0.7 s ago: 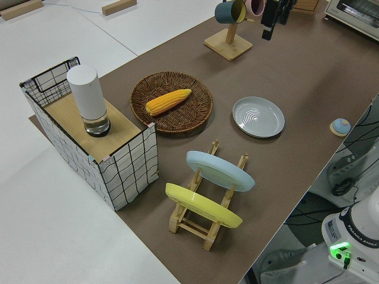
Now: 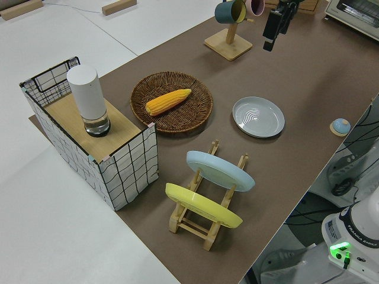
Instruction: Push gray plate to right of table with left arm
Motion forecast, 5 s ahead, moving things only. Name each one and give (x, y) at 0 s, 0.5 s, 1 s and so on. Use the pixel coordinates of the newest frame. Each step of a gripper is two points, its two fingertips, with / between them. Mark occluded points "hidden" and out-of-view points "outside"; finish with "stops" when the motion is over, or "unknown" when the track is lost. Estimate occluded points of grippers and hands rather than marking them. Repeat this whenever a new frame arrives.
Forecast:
gray plate: (259, 117) (259, 117) (259, 117) (259, 117) (259, 117) (261, 112) (272, 101) (284, 89) (294, 79) (300, 73) (305, 67)
black robot gripper: (266, 49)/(269, 50) (257, 77)/(260, 78) (248, 105)/(251, 106) (241, 127)/(245, 128) (241, 138)/(245, 140) (249, 134)/(252, 136) (263, 121)/(266, 122) (277, 107)/(280, 108) (290, 94)/(293, 95) (296, 88)/(298, 90) (301, 83)/(304, 84)

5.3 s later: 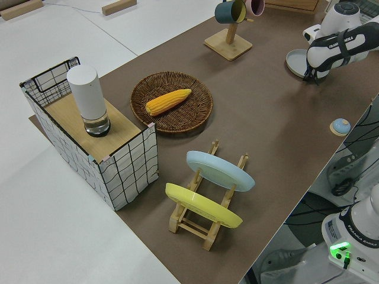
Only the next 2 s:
black robot gripper: (304, 80)/(307, 81) (292, 76)/(295, 78) (279, 73)/(282, 74) (260, 71)/(263, 72) (244, 69)/(248, 70)

